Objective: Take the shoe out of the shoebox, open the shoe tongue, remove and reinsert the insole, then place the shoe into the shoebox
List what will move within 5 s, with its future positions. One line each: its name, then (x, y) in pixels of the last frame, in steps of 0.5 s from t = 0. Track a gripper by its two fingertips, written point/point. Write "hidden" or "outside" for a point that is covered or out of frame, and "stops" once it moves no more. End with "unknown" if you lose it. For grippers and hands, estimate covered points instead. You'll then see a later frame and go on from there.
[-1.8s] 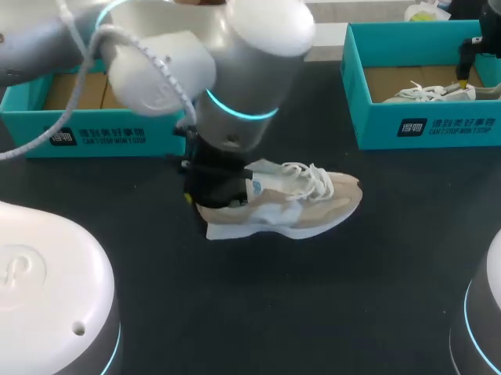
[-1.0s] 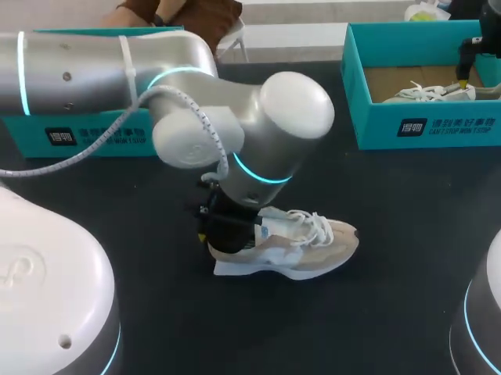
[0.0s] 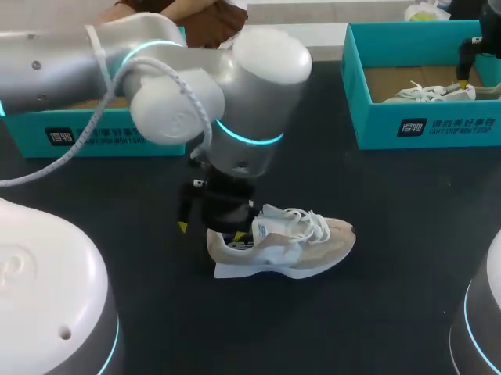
robot's left gripper: (231, 239)/(187, 232) (213, 227)/(166, 232) (201, 214)/(155, 227) (184, 206)/(142, 230) (166, 201)/(134, 234) (151, 209)/(131, 248) (151, 212)/(137, 253) (167, 228)/(164, 267) (190, 231)/(189, 270) (191, 230)/(189, 269) (211, 234)/(210, 272)

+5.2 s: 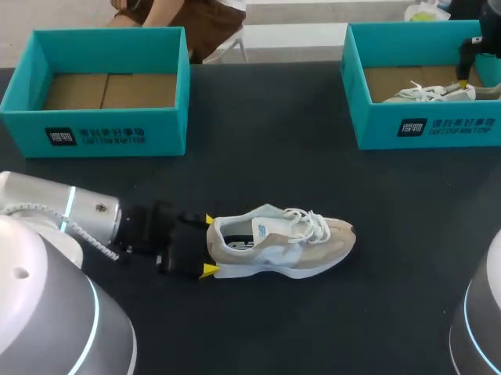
robot's left gripper: (218, 233)/(218, 270) (231, 237)/(231, 273) (236, 239)/(236, 273) (234, 235)/(234, 269) stops
robot's right gripper: (464, 90)/outside (464, 90)/outside (464, 90)/outside (464, 90)/outside (464, 90)/outside (431, 92)/(474, 90) (375, 120)/(420, 118) (365, 120)/(409, 117) (349, 134)/(393, 132) (299, 168)/(346, 166) (268, 195)/(314, 193)

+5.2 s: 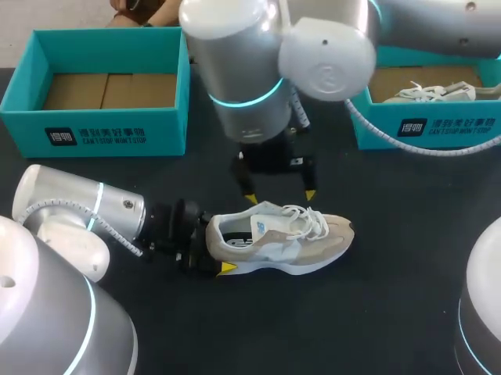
robot's right gripper: (260, 202)/(306, 199) (247, 222)/(292, 215) (247, 239)/(288, 228) (269, 234)/(297, 225) (285, 221)/(290, 219) (319, 214)/(320, 214) (341, 226)/(345, 226) (331, 224)/(363, 219) (314, 188)/(355, 176) (261, 154)/(298, 128) (245, 159)/(253, 147)

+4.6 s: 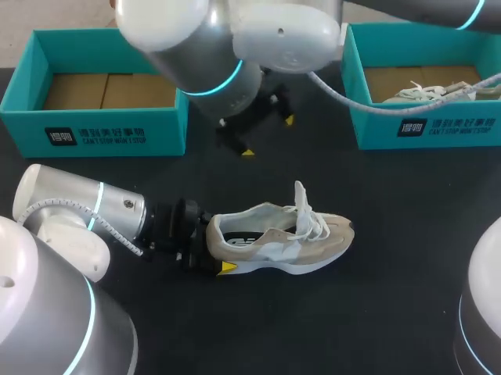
black insole with white logo: (279, 241) (279, 241) (279, 241) (279, 241) (279, 241) (279, 241) (279, 241) (279, 240) (279, 241) (279, 236) (274, 218)
robot's right gripper: (252, 153)/(285, 127) (245, 165)/(249, 159) (248, 179)/(248, 179) (247, 180)/(247, 180) (256, 215)/(256, 215) (257, 233)/(257, 233) (265, 240)/(265, 240) (267, 242)/(266, 232) (261, 247)/(261, 247) (269, 237)/(269, 236) (268, 205)/(268, 204)

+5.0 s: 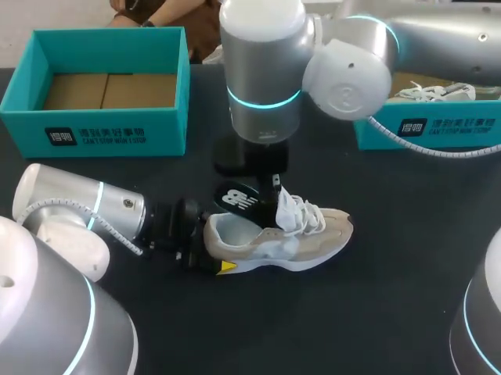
black insole with white logo: (274, 218) (255, 213) (255, 212) (255, 211) (255, 211) (255, 211) (255, 211) (254, 208) (246, 193) (238, 177) (233, 167)
robot's right gripper: (268, 205)/(268, 204) (244, 198)/(244, 198) (246, 206)/(240, 188) (248, 210)/(239, 183) (244, 208)/(237, 185) (245, 202)/(236, 188) (239, 208)/(232, 197) (230, 208)/(226, 203) (222, 201)/(221, 200) (206, 165)/(206, 165) (208, 162)/(208, 161)

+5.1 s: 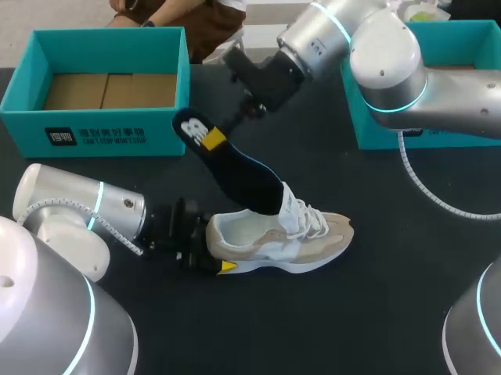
black insole with white logo: (233, 166) (219, 144) (223, 148) (238, 152) (267, 157) (279, 168) (291, 179) (302, 164) (313, 143) stops
robot's right gripper: (205, 152)/(205, 151) (194, 114)/(194, 114) (202, 116)/(203, 116) (223, 112)/(222, 112) (254, 112)/(253, 113) (271, 128)/(271, 128) (280, 131)/(280, 132) (282, 130)/(281, 131) (296, 88)/(296, 89) (298, 86)/(298, 87) (294, 88)/(293, 88)

